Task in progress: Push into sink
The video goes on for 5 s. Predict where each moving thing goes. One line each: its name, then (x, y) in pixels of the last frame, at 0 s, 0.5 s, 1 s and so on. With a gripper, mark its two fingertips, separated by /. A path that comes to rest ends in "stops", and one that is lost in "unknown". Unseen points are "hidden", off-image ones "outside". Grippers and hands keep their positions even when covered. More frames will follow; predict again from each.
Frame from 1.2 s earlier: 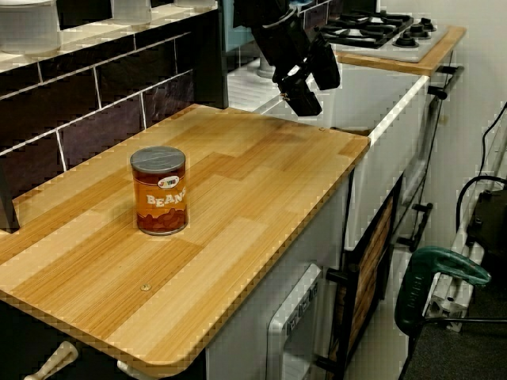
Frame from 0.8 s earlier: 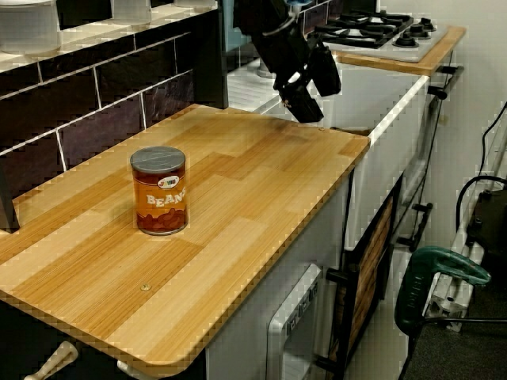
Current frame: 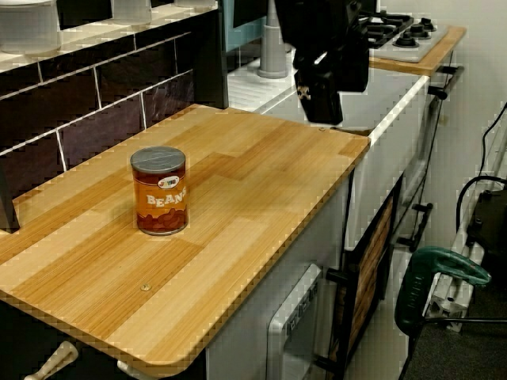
can of beans: (160, 191) (160, 191) (160, 191) (160, 191) (175, 182) (214, 160) (253, 139) hidden hidden hidden hidden
black robot gripper: (328, 122)/(355, 89) (222, 171)/(254, 135) (116, 221)/(153, 181) (102, 241)/(138, 198) (114, 241)/(147, 197) (162, 210)/(193, 171) (211, 180)/(238, 146) (274, 153)/(298, 122) (314, 136)/(337, 108) (320, 133)/(344, 106) (324, 131)/(348, 104)

